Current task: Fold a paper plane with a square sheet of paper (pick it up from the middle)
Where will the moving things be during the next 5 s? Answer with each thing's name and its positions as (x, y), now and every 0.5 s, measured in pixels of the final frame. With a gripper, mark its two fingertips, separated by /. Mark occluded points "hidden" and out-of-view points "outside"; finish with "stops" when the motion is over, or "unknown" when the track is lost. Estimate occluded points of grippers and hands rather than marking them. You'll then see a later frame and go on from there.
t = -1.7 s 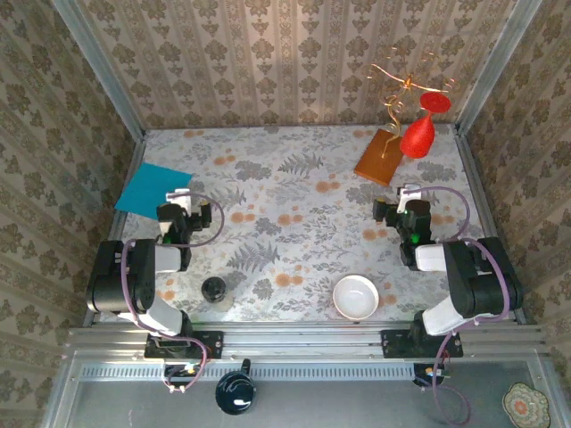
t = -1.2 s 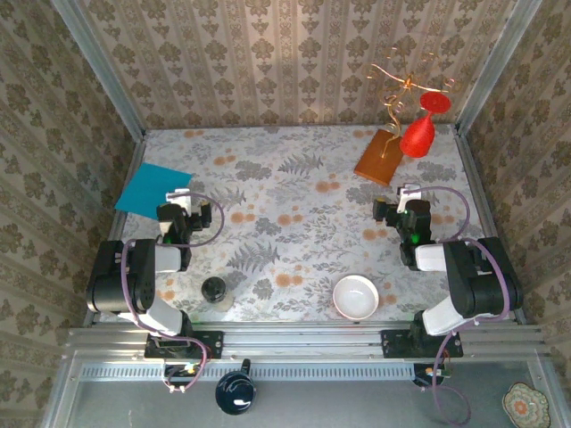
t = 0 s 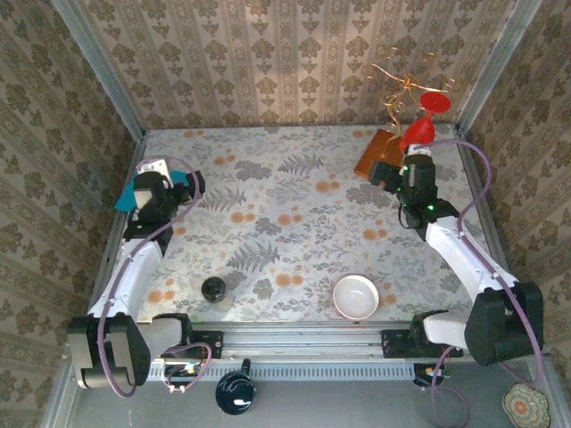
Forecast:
blue square paper sheet: (155, 192) (157, 192) (158, 192) (178, 196) (226, 206) (265, 215) (269, 217) (276, 221) (301, 231) stops
robot's left gripper: (163, 183)/(194, 175) (156, 207)/(177, 187) (160, 203)/(178, 185) (182, 203)/(201, 189) (234, 214)/(256, 209) (256, 218)/(278, 217) (211, 214)/(233, 202) (216, 214)/(240, 200) (257, 219)/(280, 210) (278, 229)/(300, 220) (277, 230)/(300, 220)
robot's right gripper: (381, 165)/(413, 173) (321, 184)/(349, 189) (306, 179)/(333, 184) (310, 178)/(337, 184) (324, 183)/(350, 193) (321, 184)/(343, 191) (269, 193)/(286, 194) (279, 206)/(297, 207) (312, 216)/(329, 223) (321, 219)/(333, 223) (319, 224)/(329, 227)

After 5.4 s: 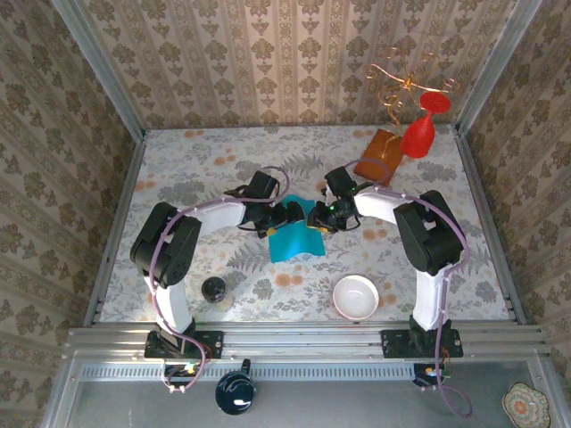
blue square paper sheet: (295, 227) (292, 226) (291, 210) (291, 193) (290, 184) (289, 183) (289, 184) (312, 177) (319, 205) (312, 231) (316, 234)
robot's left gripper: (276, 230)/(300, 219) (277, 230)/(297, 220) (277, 221)/(286, 217) (284, 190)/(290, 186) (282, 183)/(286, 179) (280, 181)/(284, 177) (279, 183)/(284, 178) (232, 199)/(250, 182) (228, 213)/(247, 196) (252, 221)/(271, 209) (280, 231)/(299, 225)
robot's right gripper: (310, 225)/(318, 228) (304, 227)/(311, 229) (313, 216)/(322, 221) (310, 183)/(323, 193) (302, 178)/(309, 184) (304, 180)/(307, 183) (305, 181)/(305, 181) (325, 171)/(325, 172) (317, 191)/(318, 191) (299, 214)/(300, 215) (312, 232)/(312, 232)

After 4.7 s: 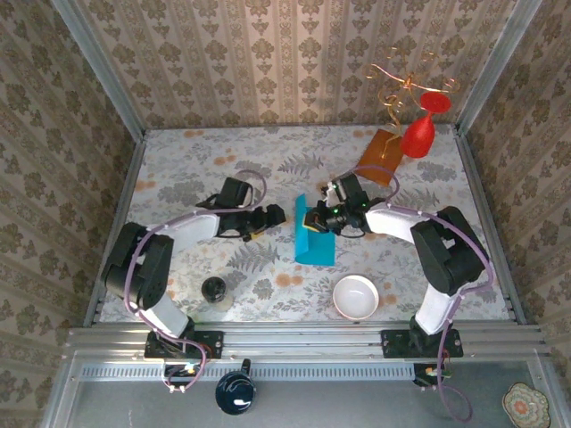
blue square paper sheet: (311, 233) (319, 235) (323, 234) (326, 233) (326, 233) (324, 233) (322, 233) (339, 235) (354, 238) (359, 239) (327, 235)
robot's left gripper: (264, 231)/(284, 221) (285, 232)/(303, 227) (299, 233)/(313, 230) (308, 234)/(320, 231) (309, 235)/(320, 233) (308, 235)/(315, 234) (297, 230)/(303, 229) (299, 231)/(307, 230) (299, 231)/(308, 230) (300, 225)/(311, 222) (285, 226)/(298, 221)
robot's right gripper: (304, 223)/(305, 223) (314, 231)/(314, 231) (329, 230)/(329, 230) (334, 231)/(335, 231) (337, 232)/(337, 232) (339, 227)/(344, 230) (338, 221)/(347, 226) (330, 220)/(341, 226) (343, 219)/(357, 225) (366, 228)/(380, 236) (337, 227)/(350, 236)

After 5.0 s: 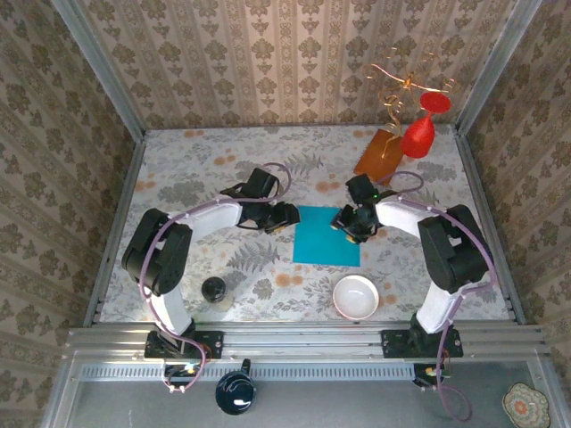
blue square paper sheet: (327, 235) (303, 234) (299, 233) (295, 232) (291, 231) (288, 227) (288, 211) (291, 196) (292, 197) (305, 188) (300, 206)
robot's left gripper: (285, 226)/(297, 221) (283, 228)/(296, 224) (283, 232)/(298, 226) (281, 233)/(300, 224) (279, 234)/(298, 225) (282, 230)/(291, 227) (282, 200)/(286, 198) (284, 195)/(287, 193) (283, 197)/(287, 193) (252, 209)/(263, 196) (249, 218)/(262, 205)
robot's right gripper: (337, 227)/(349, 236) (324, 218)/(334, 226) (325, 228)/(334, 232) (314, 228)/(321, 232) (308, 228)/(314, 232) (303, 228)/(309, 232) (310, 194)/(320, 203) (300, 191)/(306, 197) (303, 194)/(303, 194) (316, 180)/(316, 180) (290, 201)/(291, 201)

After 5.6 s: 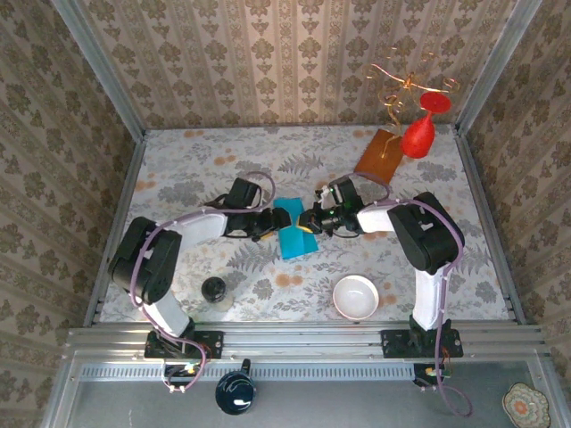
robot's left gripper: (273, 232)/(289, 224) (279, 232)/(291, 227) (278, 233)/(286, 230) (278, 234)/(287, 230) (278, 235)/(287, 231) (278, 235)/(288, 231) (278, 235)/(288, 231) (278, 235)/(288, 231) (277, 231)/(289, 226) (288, 211)/(294, 209) (297, 222)/(298, 222)
robot's right gripper: (297, 224)/(298, 224) (301, 219)/(302, 219) (307, 210)/(314, 214) (314, 208)/(322, 212) (310, 216)/(317, 219) (310, 217)/(317, 219) (302, 216)/(306, 217) (299, 223)/(301, 223) (301, 225)/(302, 226) stops

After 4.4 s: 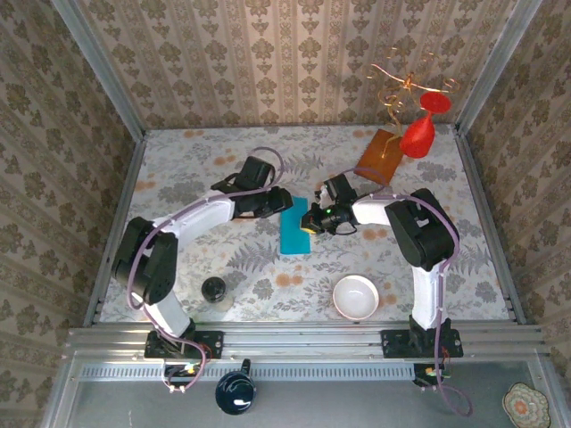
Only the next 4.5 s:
robot's left gripper: (281, 207)/(290, 204) (297, 222)/(298, 222) (295, 226)/(295, 226) (266, 219)/(267, 219) (297, 220)/(298, 220) (266, 210)/(266, 210) (297, 213)/(298, 213) (271, 202)/(272, 202) (298, 201)/(298, 200) (276, 192)/(277, 192)

